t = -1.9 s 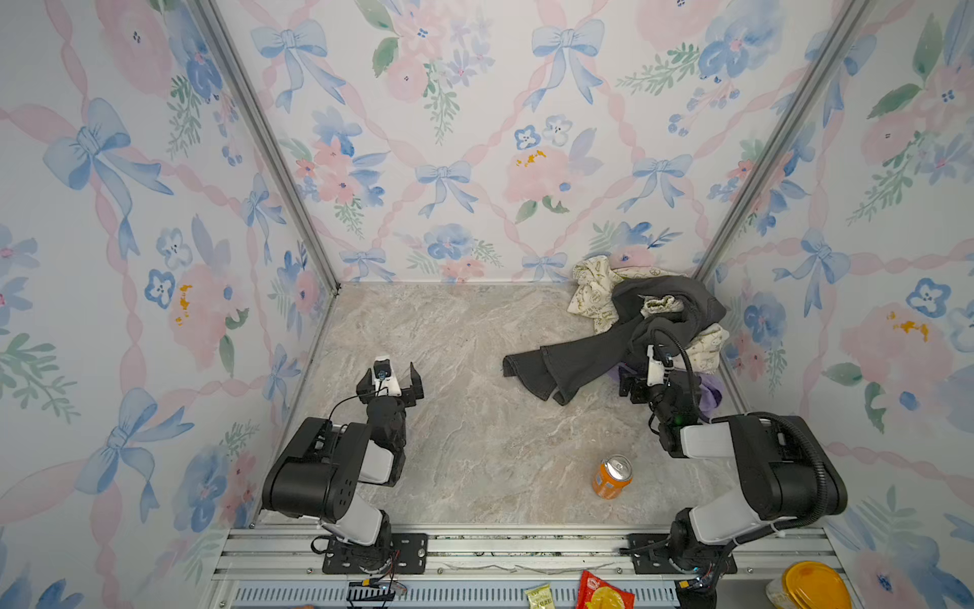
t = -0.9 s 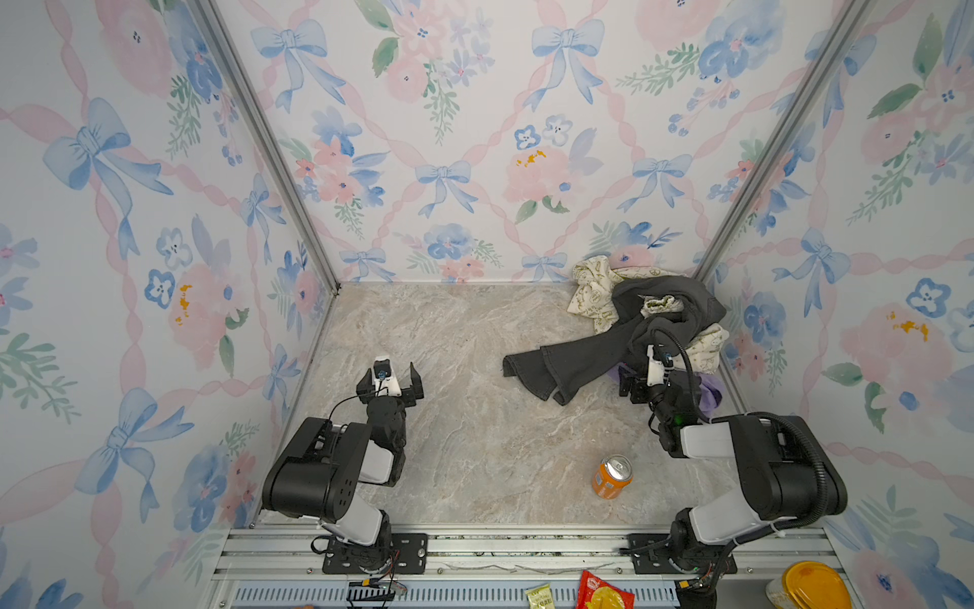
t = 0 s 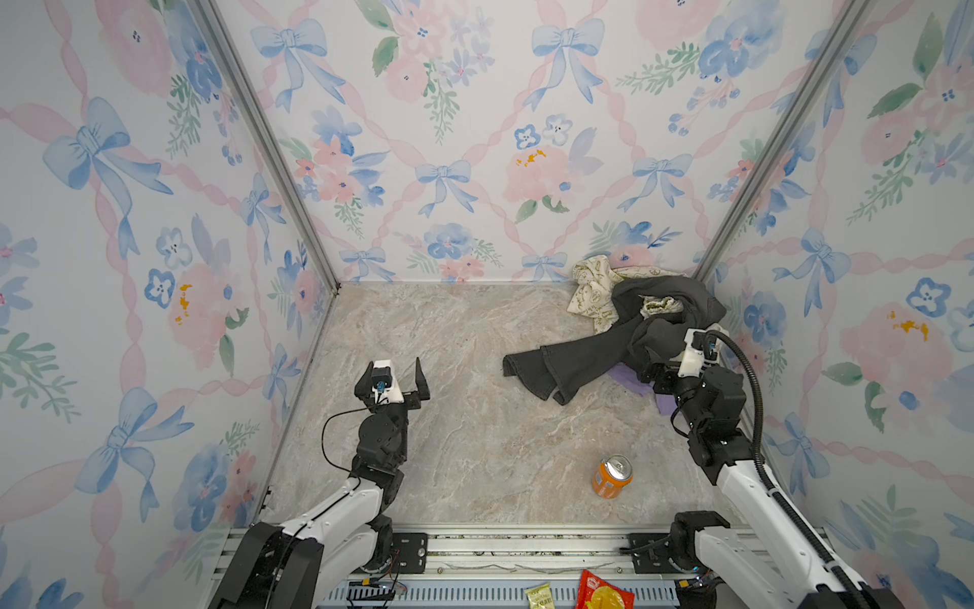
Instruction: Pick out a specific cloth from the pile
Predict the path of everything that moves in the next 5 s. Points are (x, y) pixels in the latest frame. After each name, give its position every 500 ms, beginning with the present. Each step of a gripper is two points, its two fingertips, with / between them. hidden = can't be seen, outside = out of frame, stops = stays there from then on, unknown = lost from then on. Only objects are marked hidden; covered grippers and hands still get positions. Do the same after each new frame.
purple cloth: (668, 381) (668, 381) (668, 381) (668, 381) (669, 377) (660, 375) (643, 372) (622, 371) (589, 400) stops
dark grey cloth: (619, 338) (619, 338) (619, 338) (619, 338) (619, 338) (617, 339) (603, 339) (593, 340) (609, 342) stops
left gripper: (371, 362)/(419, 356) (383, 366)/(435, 363) (389, 366)/(442, 367) (392, 363)/(444, 363) (394, 360)/(445, 361) (399, 358)/(447, 360) (404, 355)/(449, 359) stops
right gripper: (647, 352)/(683, 349) (671, 385)/(695, 372) (685, 398)/(706, 386) (685, 405)/(697, 399) (691, 393)/(699, 388) (691, 367)/(697, 361) (677, 328)/(683, 323) (611, 314)/(617, 310) (552, 372)/(565, 362) (591, 382)/(602, 370) (598, 394)/(604, 384)

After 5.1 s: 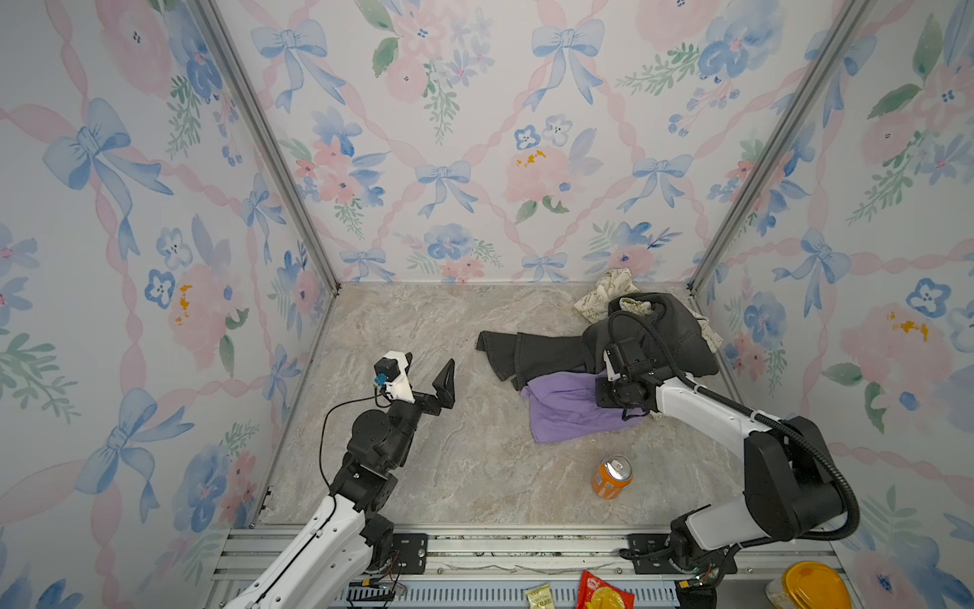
purple cloth: (586, 405) (601, 378) (607, 328) (578, 302) (522, 355) (505, 385) (508, 385) (510, 384) (515, 382) (515, 378) (493, 373)
cream patterned cloth: (644, 311) (645, 316) (651, 343) (651, 356) (650, 351) (647, 346) stops
left gripper: (409, 353)/(452, 359) (409, 353)/(452, 359) (409, 353)/(452, 359) (409, 353)/(452, 359) (409, 352)/(451, 357) (463, 348)/(497, 363) (541, 349)/(561, 375) (561, 355)/(573, 370) (565, 348)/(572, 358) (551, 331)/(557, 340) (510, 313)/(518, 319)
right gripper: (598, 396)/(603, 387) (625, 353)/(629, 345) (641, 286)/(646, 279) (583, 246)/(589, 241) (509, 317)/(519, 308) (558, 348)/(574, 331) (596, 353)/(611, 336) (612, 356)/(632, 344) (620, 360)/(643, 348) stops

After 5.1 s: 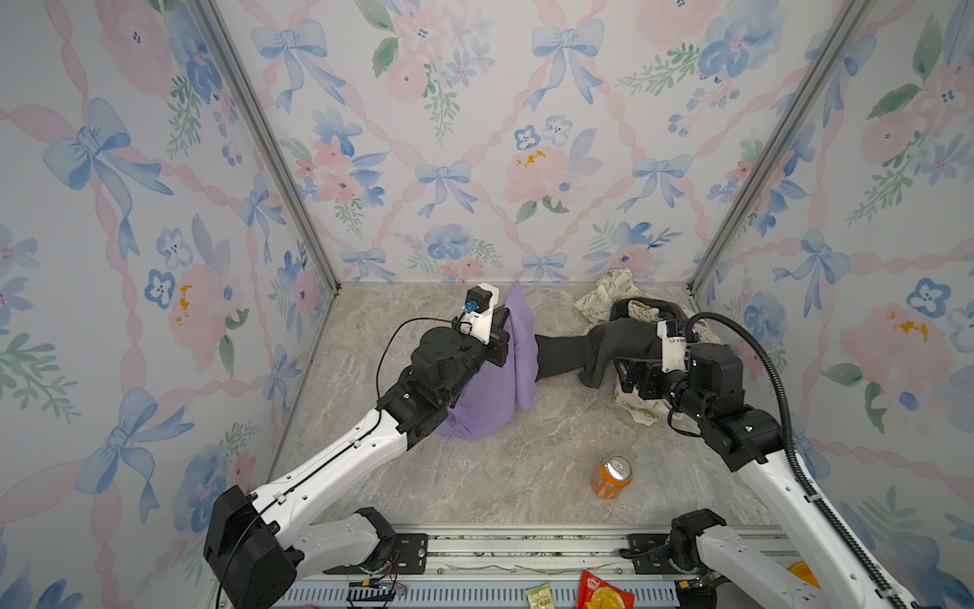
purple cloth: (489, 371) (476, 364) (446, 335) (420, 278) (425, 313) (423, 338) stops
left gripper: (502, 309)/(510, 315) (463, 304)/(470, 314) (420, 255)/(429, 265) (401, 191)/(411, 199) (401, 273)/(410, 279) (391, 351)/(402, 353) (364, 374)/(385, 368) (336, 348)/(383, 336) (365, 347)/(406, 344) (362, 363)/(404, 358) (365, 371)/(406, 366)
right gripper: (616, 362)/(638, 349) (601, 368)/(621, 352) (590, 371)/(610, 354) (582, 368)/(602, 352) (581, 367)/(601, 352) (581, 367)/(601, 352) (581, 367)/(601, 352) (583, 367)/(603, 351) (594, 365)/(617, 351) (623, 367)/(654, 357) (627, 379)/(663, 372)

